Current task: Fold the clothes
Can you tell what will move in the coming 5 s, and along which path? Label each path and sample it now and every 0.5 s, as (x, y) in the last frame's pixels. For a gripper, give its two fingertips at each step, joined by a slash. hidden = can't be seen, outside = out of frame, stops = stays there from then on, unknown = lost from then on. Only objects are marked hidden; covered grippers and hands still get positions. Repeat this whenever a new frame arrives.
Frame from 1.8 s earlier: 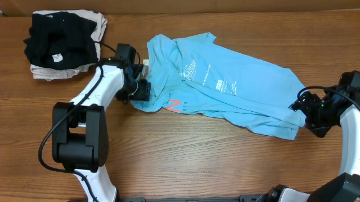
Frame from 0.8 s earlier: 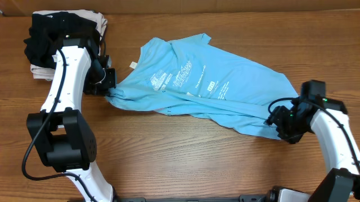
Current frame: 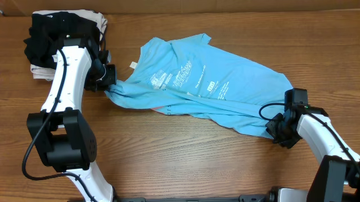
light blue printed T-shirt: (206, 88) (206, 88) (201, 95) (198, 99) (198, 102) (198, 102) (198, 102) (200, 104) (204, 109) stops
robot's left gripper: (108, 90)/(108, 90) (108, 90)/(108, 90) (100, 100)/(100, 100) (89, 101)/(106, 101) (90, 90)/(118, 89) (130, 46)/(155, 51) (140, 51)/(161, 56) (145, 63)/(157, 66) (126, 89)/(146, 90) (120, 105)/(142, 107) (114, 67)/(140, 69)
robot's right gripper: (272, 134)/(277, 139) (275, 143)/(275, 143) (282, 148)/(282, 148) (278, 153)/(279, 155) (271, 138)/(285, 158) (275, 107)/(293, 127) (278, 106)/(293, 120) (279, 106)/(294, 119) (281, 98)/(296, 111) (277, 94)/(293, 105) (275, 97)/(291, 106)

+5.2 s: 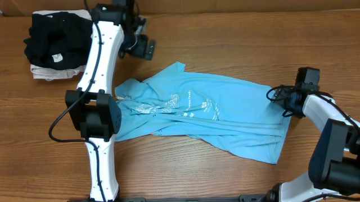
light blue printed T-shirt: (204, 111) (204, 111) (204, 111) (204, 111) (198, 104) (192, 97) (187, 93) (187, 98) stops
robot's left gripper: (130, 50)/(154, 55) (163, 60)/(181, 69) (170, 61)/(178, 65) (173, 64)/(175, 65) (171, 59)/(171, 59) (161, 31)/(161, 31) (166, 65)/(166, 65) (156, 99)/(163, 100) (154, 61)/(178, 65) (164, 57)/(183, 61) (169, 64)/(181, 66)
robot's right gripper: (277, 97)/(293, 107) (281, 89)/(300, 100) (282, 87)/(301, 98) (282, 88)/(300, 99) (282, 88)/(300, 99) (281, 87)/(299, 98) (281, 88)/(299, 99) (280, 90)/(299, 101) (279, 87)/(299, 99) stops

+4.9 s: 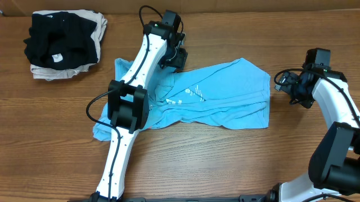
light blue printed T-shirt: (187, 98) (187, 98) (186, 96) (185, 95) (184, 95) (184, 95) (183, 93) (182, 92) (180, 92) (179, 95) (178, 100)
robot's left gripper: (169, 64)/(182, 66) (172, 66)/(173, 66) (163, 46)/(163, 46) (157, 36)/(157, 36) (121, 40)/(121, 40) (116, 41)/(116, 41) (104, 43)/(104, 43) (104, 43)/(104, 43) (111, 41)/(111, 41) (106, 58)/(106, 58) (109, 99)/(109, 99)
robot's right gripper: (279, 87)/(299, 99) (278, 83)/(298, 95) (270, 67)/(290, 76) (264, 68)/(281, 76) (260, 68)/(275, 75) (250, 69)/(262, 73) (262, 74)/(262, 74) (278, 56)/(278, 56) (282, 71)/(282, 71) (283, 77)/(283, 77) (278, 92)/(278, 92)

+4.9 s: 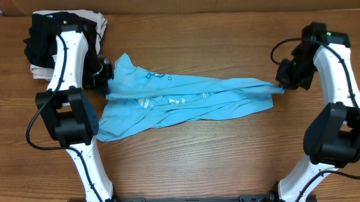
light blue printed T-shirt: (178, 100) (178, 100) (178, 100) (203, 98) (215, 97) (203, 97) (197, 97) stops
robot's left gripper: (109, 96)/(109, 96) (95, 102)/(121, 97) (90, 70)/(118, 65) (83, 48)/(113, 43) (83, 43)/(112, 38) (83, 43)/(112, 38) (86, 46)/(114, 41) (99, 54)/(126, 50) (142, 58)/(164, 64) (123, 61)/(147, 61) (116, 62)/(140, 60)
robot's right gripper: (280, 87)/(280, 87) (265, 93)/(284, 102) (254, 94)/(272, 102) (275, 100)/(276, 101) (304, 95)/(305, 95) (248, 90)/(249, 90) (213, 87)/(216, 87) (210, 86)/(230, 93) (219, 98)/(240, 103) (172, 123)/(192, 115) (158, 141)/(171, 120)

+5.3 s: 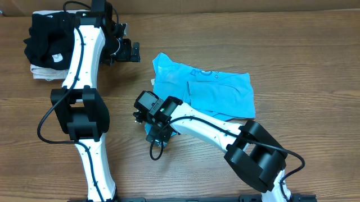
robot's left gripper: (115, 62)/(139, 60) (114, 62)/(138, 61) (113, 62)/(138, 61) (113, 62)/(138, 60) (113, 61)/(138, 60) (137, 40)/(160, 42) (157, 56)/(178, 60) (168, 57)/(168, 57) (166, 49)/(166, 49) (177, 71)/(177, 71) (173, 99)/(173, 99)
robot's right gripper: (158, 140)/(169, 116) (164, 127)/(164, 126) (175, 87)/(175, 87) (184, 71)/(185, 70) (175, 84)/(193, 71) (187, 72)/(211, 65) (220, 66)/(246, 67) stops

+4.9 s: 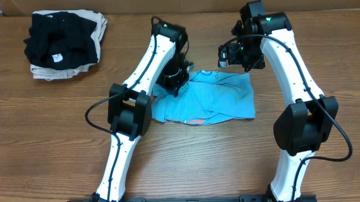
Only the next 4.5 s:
light blue printed T-shirt: (202, 98) (202, 98) (202, 98) (197, 97) (192, 96) (189, 93) (187, 89) (192, 91) (195, 91) (196, 89)
robot's left gripper: (175, 96)/(175, 96) (160, 94)/(183, 101) (139, 84)/(164, 87) (148, 93)/(171, 95) (162, 98)/(163, 98) (140, 75)/(141, 75) (157, 67)/(158, 67) (186, 73)/(186, 73) (203, 76)/(212, 77) (206, 65)/(230, 67)
robot's right gripper: (220, 66)/(246, 66) (220, 64)/(246, 65) (221, 63)/(246, 64) (221, 63)/(246, 64) (229, 64)/(237, 65) (209, 83)/(209, 83) (201, 89)/(201, 89) (221, 68)/(222, 68) (276, 51)/(277, 52) (276, 52)/(279, 55)

